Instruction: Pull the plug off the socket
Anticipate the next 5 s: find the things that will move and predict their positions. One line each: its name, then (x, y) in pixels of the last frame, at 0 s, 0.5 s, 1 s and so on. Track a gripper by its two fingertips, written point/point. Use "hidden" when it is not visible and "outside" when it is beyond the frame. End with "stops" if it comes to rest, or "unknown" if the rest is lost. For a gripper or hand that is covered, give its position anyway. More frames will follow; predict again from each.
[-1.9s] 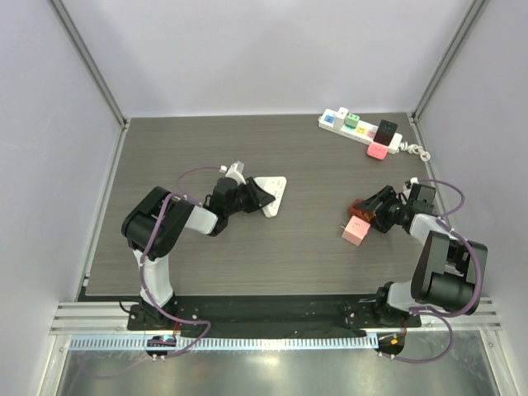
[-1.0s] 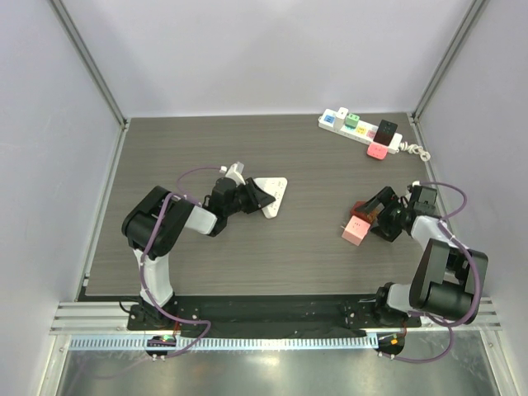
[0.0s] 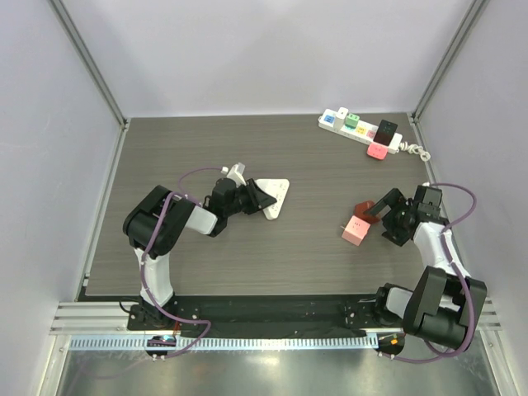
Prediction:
white triangular socket: (273, 195) (274, 196) (275, 196) (276, 196) (274, 196) (274, 196) (269, 193) (249, 169) (234, 150) (232, 147) (231, 144)
robot's left gripper: (271, 202)/(276, 200) (272, 203)/(276, 201) (272, 203)/(277, 201) (269, 203)/(280, 198) (255, 210)/(271, 203) (230, 233)/(247, 227) (227, 241)/(244, 237) (225, 242)/(242, 238) (226, 245)/(243, 240) (230, 242)/(249, 238) (234, 242)/(253, 239)
robot's right gripper: (366, 213)/(383, 233) (368, 210)/(386, 230) (374, 209)/(392, 230) (375, 189)/(394, 208) (321, 192)/(340, 202) (288, 207)/(303, 215) (273, 203)/(282, 209) (252, 180)/(258, 186) (228, 152)/(237, 159) (236, 149)/(252, 157) (324, 152)/(340, 166)

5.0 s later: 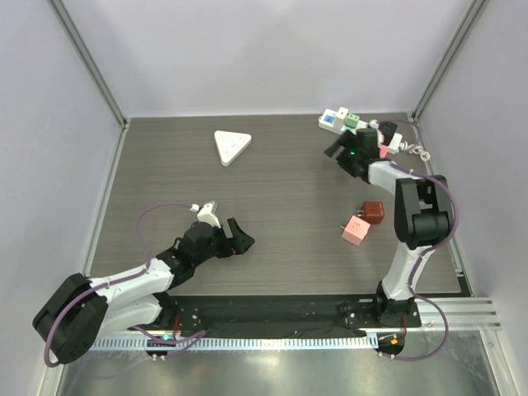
white power strip: (360, 131) (360, 131) (360, 131) (360, 131) (360, 131) (359, 131) (358, 131) (356, 131) (351, 129) stops
flat pink plug: (377, 151) (377, 151) (377, 151) (377, 151) (377, 151) (378, 150) (378, 149) (376, 148) (365, 148) stops
white charger plug: (341, 117) (341, 117) (341, 117) (341, 117) (341, 117) (341, 118) (339, 119) (337, 118) (331, 114) stops
green plug: (351, 120) (351, 120) (351, 120) (351, 120) (351, 120) (351, 120) (351, 121) (348, 121) (343, 117) stops
black cube adapter: (385, 132) (385, 132) (385, 132) (385, 132) (385, 132) (385, 131) (385, 130) (383, 130) (374, 130) stops
robot's right gripper: (324, 152)/(340, 166) (368, 158)/(380, 175) (384, 159)/(389, 178) (398, 148)/(403, 166) (401, 143)/(405, 160) (402, 141)/(408, 154) (401, 141)/(404, 146) (398, 142)/(401, 147) (372, 159)/(374, 162) (401, 130)/(403, 136) (385, 123)/(388, 128)

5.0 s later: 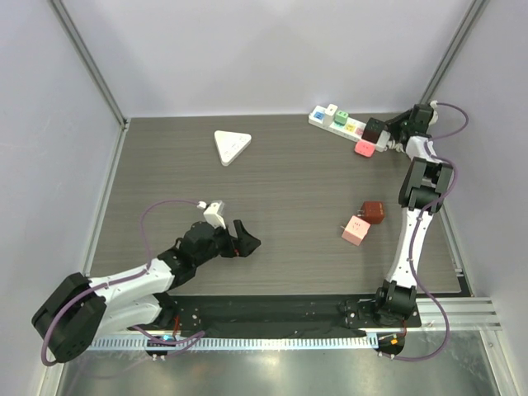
white power strip: (349, 129) (338, 135) (317, 149) (297, 165) (295, 167) (295, 167) (292, 175) (294, 196) (295, 197) (295, 197) (286, 199)
flat pink plug: (365, 148) (352, 155) (329, 171) (311, 189) (309, 191) (309, 191) (315, 193) (328, 199) (328, 200) (328, 200) (320, 195)
white charger plug: (330, 114) (319, 119) (296, 132) (274, 150) (273, 152) (273, 152) (270, 166) (276, 196) (276, 198) (276, 198) (272, 202)
green plug: (341, 117) (330, 123) (308, 137) (287, 154) (285, 156) (285, 156) (282, 167) (287, 191) (287, 192) (287, 192) (280, 195)
black cube adapter: (373, 130) (360, 137) (338, 153) (319, 170) (318, 172) (318, 172) (318, 173) (322, 180) (322, 180) (322, 180) (311, 177)
robot's left gripper: (240, 240)/(260, 241) (240, 240)/(260, 241) (240, 240)/(260, 241) (258, 210)/(280, 212) (242, 148)/(262, 143) (228, 152)/(249, 148) (217, 162)/(236, 158) (218, 162)/(236, 158) (244, 172)/(261, 170) (257, 173)/(271, 173) (259, 172)/(274, 172)
robot's right gripper: (384, 123)/(387, 128) (365, 125)/(368, 129) (328, 138)/(330, 141) (298, 149)/(298, 152) (293, 146)/(296, 150) (285, 135)/(288, 137) (259, 159)/(263, 161) (256, 189)/(263, 190) (322, 161)/(336, 167) (347, 190)/(351, 192) (332, 187)/(336, 189)

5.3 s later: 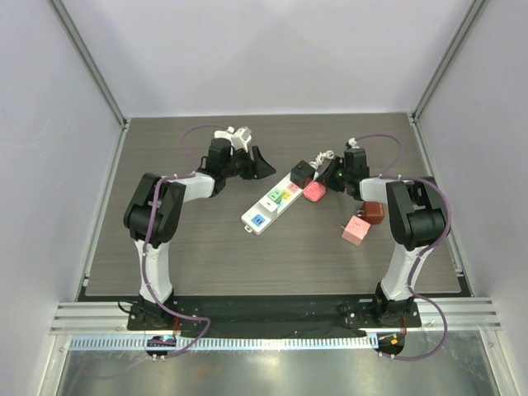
flat pink plug: (314, 191) (314, 191) (314, 191) (314, 191) (314, 191) (314, 192) (318, 195) (331, 185) (348, 179) (355, 186) (355, 186)
robot's left gripper: (267, 171)/(276, 171) (290, 181)/(292, 181) (290, 186)/(290, 186) (291, 184)/(291, 184) (290, 182)/(290, 182) (289, 182)/(290, 182) (289, 182)/(290, 182) (289, 181)/(289, 181) (289, 181)/(289, 181) (289, 181)/(289, 181) (271, 177)/(272, 177)
robot's right gripper: (318, 180)/(322, 182) (328, 189)/(334, 195) (321, 188)/(326, 196) (318, 190)/(322, 197) (318, 191)/(319, 194) (319, 191)/(321, 194) (322, 195)/(324, 199) (327, 193)/(329, 196) (353, 179)/(356, 183) (355, 182)/(366, 195) (343, 183)/(363, 194)

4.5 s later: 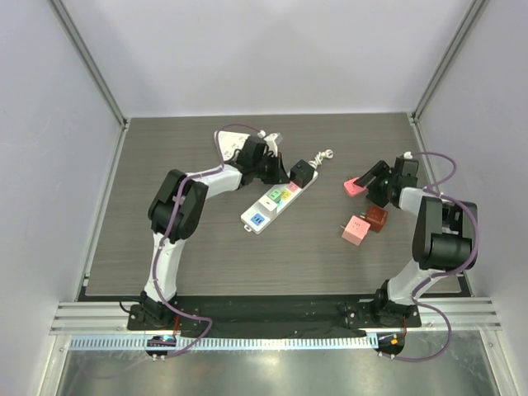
white charger plug: (267, 205) (267, 205) (267, 205) (267, 205) (267, 205) (267, 205) hidden hidden (259, 181) (286, 182) (332, 185)
robot's left gripper: (288, 181)/(289, 181) (265, 177)/(267, 177) (248, 208)/(249, 207) (252, 202)/(252, 202) (260, 210)/(260, 210) (257, 213)/(257, 213) (257, 212)/(257, 212) (258, 211)/(259, 211) (261, 209)/(261, 209) stops
robot's right gripper: (356, 183)/(368, 196) (333, 184)/(354, 194) (276, 204)/(299, 203) (264, 206)/(284, 200) (264, 207)/(279, 202) (263, 211)/(277, 206) (263, 214)/(273, 209) (263, 213)/(273, 208) (259, 198)/(270, 194) (319, 183)/(330, 185) (387, 189)/(393, 197)

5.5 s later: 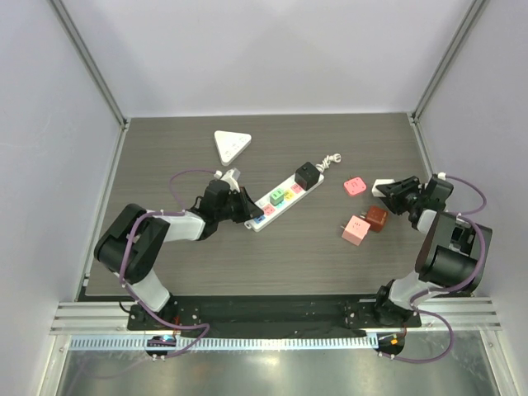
robot's right gripper: (378, 187)/(381, 195) (375, 188)/(380, 204) (387, 188)/(400, 207) (307, 188)/(331, 189) (269, 203)/(287, 196) (271, 200)/(286, 193) (270, 201)/(284, 194) (271, 200)/(282, 194) (270, 199)/(282, 194) (263, 181)/(276, 177) (372, 173)/(383, 182)

